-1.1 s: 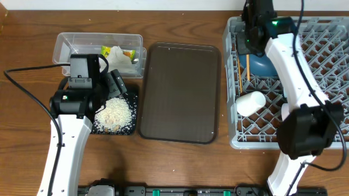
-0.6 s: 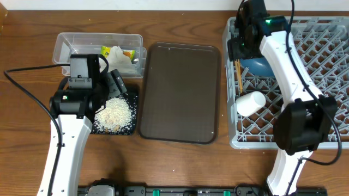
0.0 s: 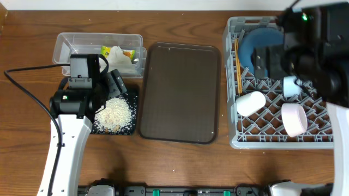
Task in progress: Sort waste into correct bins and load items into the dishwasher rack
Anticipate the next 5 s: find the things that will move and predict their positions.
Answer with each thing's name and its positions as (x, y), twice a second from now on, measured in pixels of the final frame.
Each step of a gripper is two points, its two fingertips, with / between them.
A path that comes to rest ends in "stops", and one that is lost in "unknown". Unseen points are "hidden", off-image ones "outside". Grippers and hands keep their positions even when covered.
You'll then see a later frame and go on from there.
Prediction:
robot's left gripper: (96, 90)/(119, 80) (96, 90)/(119, 80) (96, 90)/(119, 80) (96, 90)/(119, 80) (96, 90)/(120, 80) (96, 90)/(120, 80) (96, 89)/(119, 79) (94, 83)/(118, 75) (95, 96)/(120, 93) (98, 105)/(124, 105) (101, 110)/(127, 111)
robot's right gripper: (254, 59)/(291, 54) (296, 60)/(343, 63) (270, 87)/(305, 86) (253, 110)/(283, 108) stops

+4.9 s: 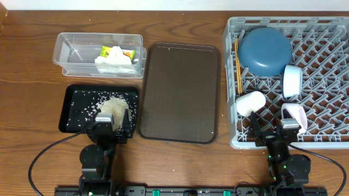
robot's left gripper: (101, 109)/(126, 110) (101, 110)/(126, 110) (98, 108)/(124, 109) (94, 104)/(122, 106) (96, 110)/(122, 111) stops

